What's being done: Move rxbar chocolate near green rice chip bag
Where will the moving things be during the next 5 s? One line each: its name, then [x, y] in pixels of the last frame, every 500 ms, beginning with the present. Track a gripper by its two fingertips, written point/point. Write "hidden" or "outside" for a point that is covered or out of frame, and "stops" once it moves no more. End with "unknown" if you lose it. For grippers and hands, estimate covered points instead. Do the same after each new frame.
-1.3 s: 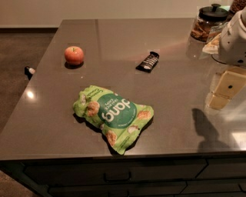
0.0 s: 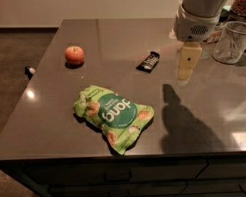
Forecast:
robot gripper: [170, 38]/[182, 83] [152, 32]/[168, 70] [143, 33]/[162, 66] [140, 38]/[160, 68] [143, 45]/[163, 72] [146, 55]/[160, 73] [148, 59]/[159, 73] [149, 59]/[159, 72] [149, 60]/[159, 72] [150, 60]/[158, 70] [150, 60]/[158, 70]

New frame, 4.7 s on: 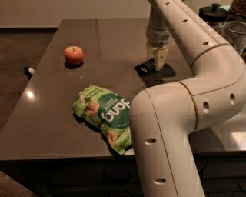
black chocolate rxbar: [148, 66] [148, 66] [148, 65] [147, 65] [146, 64] [146, 64] [147, 66] [147, 73] [145, 80] [141, 89] [140, 95]
robot gripper: [150, 60]/[158, 70] [150, 60]/[157, 69] [150, 60]/[157, 69] [150, 60]/[156, 68] [148, 58]/[155, 67] [148, 58]/[155, 67] [150, 57]/[156, 68] [148, 63]/[157, 75] [145, 70]/[155, 82] [140, 79]/[151, 91] [139, 84]/[151, 97]

